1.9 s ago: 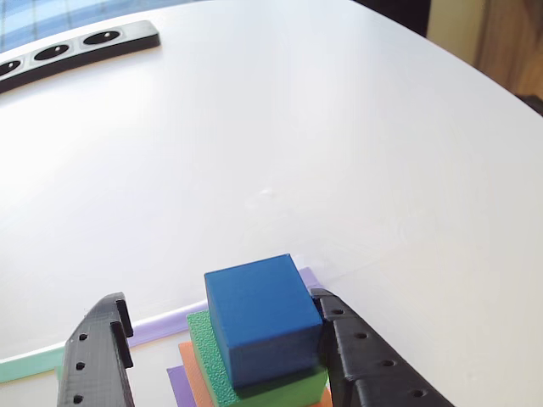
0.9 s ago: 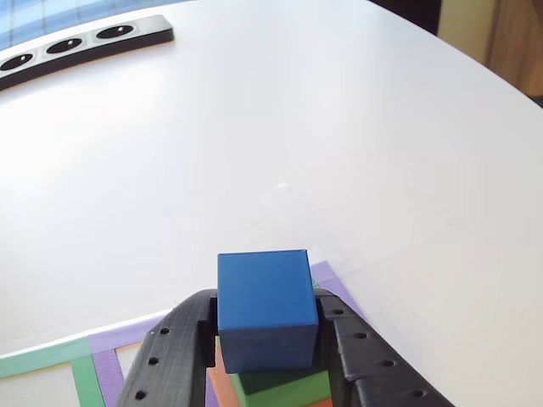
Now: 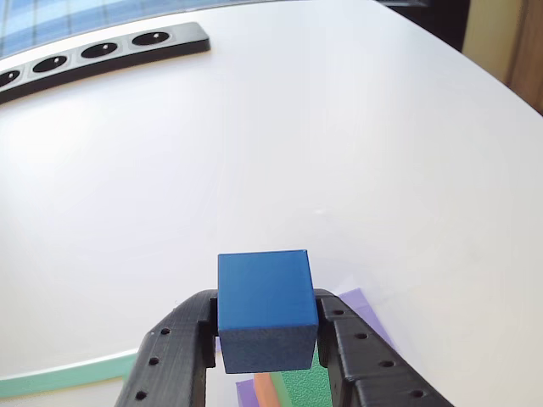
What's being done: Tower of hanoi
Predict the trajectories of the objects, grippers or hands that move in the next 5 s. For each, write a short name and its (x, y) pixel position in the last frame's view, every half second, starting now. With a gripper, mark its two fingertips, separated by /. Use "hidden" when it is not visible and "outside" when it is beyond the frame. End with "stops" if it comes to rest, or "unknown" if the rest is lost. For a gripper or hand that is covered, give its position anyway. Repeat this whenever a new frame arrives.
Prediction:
small blue cube: (267, 311) (267, 311) (267, 311) (267, 311) (267, 311) (267, 311) (267, 311) (267, 311) (265, 314) (255, 328) (245, 342)
green cube: (312, 391) (342, 313) (372, 236) (401, 159) (472, 189) (528, 228) hidden hidden hidden hidden hidden
black robot gripper: (213, 292)/(315, 292) (213, 292)/(315, 292) (213, 292)/(315, 292) (213, 292)/(315, 292) (213, 292)/(315, 292) (213, 292)/(315, 292) (213, 292)/(315, 292) (213, 292)/(315, 292) (216, 292)/(315, 292) (231, 293)/(313, 292) (246, 294)/(312, 292)

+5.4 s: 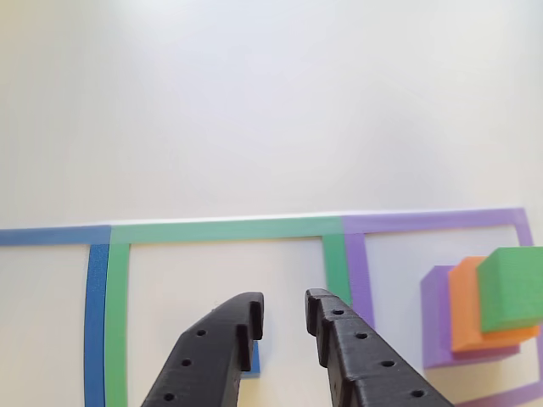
small blue cube: (238, 354) (156, 187) (89, 179) hidden hidden hidden hidden hidden hidden hidden hidden
green cube: (515, 289) (338, 110) (232, 65) (203, 142) (174, 219) (159, 264) (164, 260) (172, 303) (218, 318) (247, 318) (246, 320)
black robot gripper: (258, 294)/(311, 292) (261, 295)/(311, 292) (228, 292)/(311, 292) (140, 313)/(311, 292) (53, 333)/(311, 292) (0, 346)/(311, 292) (0, 348)/(311, 292) (0, 348)/(311, 292) (6, 320)/(311, 292) (83, 301)/(312, 292) (160, 292)/(313, 292)

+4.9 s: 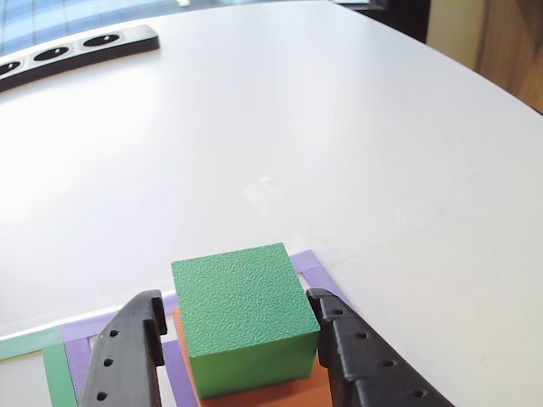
small blue cube: hidden hidden hidden hidden hidden (276, 235) (352, 255) (472, 360) (529, 393) hidden hidden
black robot gripper: (155, 292)/(312, 292) (180, 292)/(314, 292) (180, 292)/(314, 292) (180, 292)/(314, 292) (180, 292)/(314, 292) (180, 292)/(314, 292) (180, 292)/(314, 292) (180, 292)/(314, 292) (180, 292)/(314, 292) (176, 291)/(314, 292) (173, 291)/(313, 292)

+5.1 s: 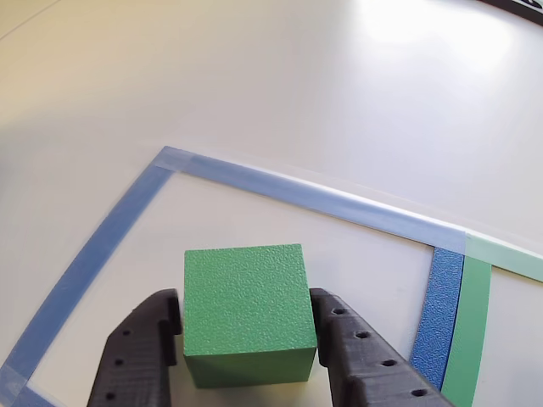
small blue cube: hidden hidden (365, 330) (296, 237) (207, 168) (161, 233) (146, 288) (168, 322) (176, 323) (169, 319) (170, 317)
green cube: (249, 316) (237, 380) (167, 327) (93, 213) (38, 182) (0, 227) hidden hidden hidden hidden hidden
black robot gripper: (172, 291)/(313, 292) (120, 295)/(312, 292) (197, 295)/(311, 292) (265, 295)/(311, 292) (207, 295)/(311, 292) (81, 302)/(311, 292) (27, 313)/(311, 292) (25, 314)/(311, 292) (25, 314)/(311, 292) (45, 308)/(311, 292) (78, 301)/(311, 292)

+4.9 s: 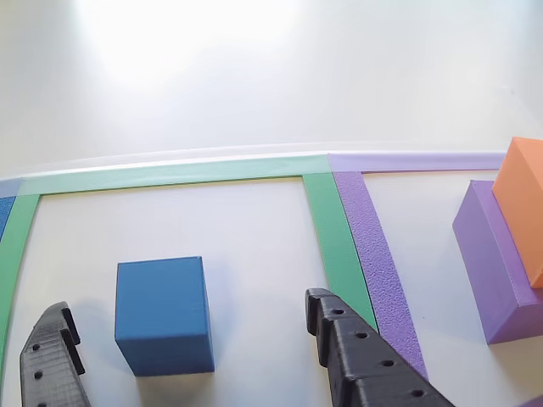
small blue cube: (165, 316) (192, 318) (266, 312) stops
green cube: hidden hidden hidden hidden (38, 309) (134, 188) (187, 125) (211, 210) (229, 278) (241, 314) (252, 341)
black robot gripper: (62, 304)/(311, 292) (142, 293)/(311, 292) (213, 292)/(315, 292) stops

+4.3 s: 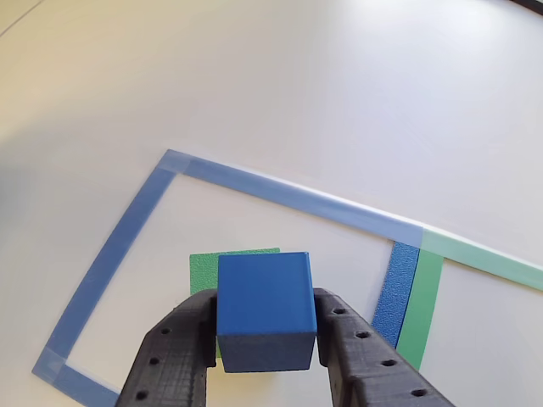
small blue cube: (266, 312) (266, 312) (266, 312) (264, 316) (240, 385) (143, 330) (28, 282) (5, 309) hidden hidden hidden
green cube: (236, 303) (248, 330) (260, 357) (255, 356) (232, 396) (147, 343) (39, 291) (11, 315) hidden hidden hidden
black robot gripper: (213, 292)/(315, 292) (213, 292)/(315, 292) (213, 292)/(315, 292) (133, 295)/(313, 292) (114, 298)/(311, 292) (239, 293)/(311, 292) (268, 295)/(311, 292) (267, 295)/(311, 292) (148, 301)/(311, 292) (25, 350)/(311, 292) (0, 371)/(311, 292)

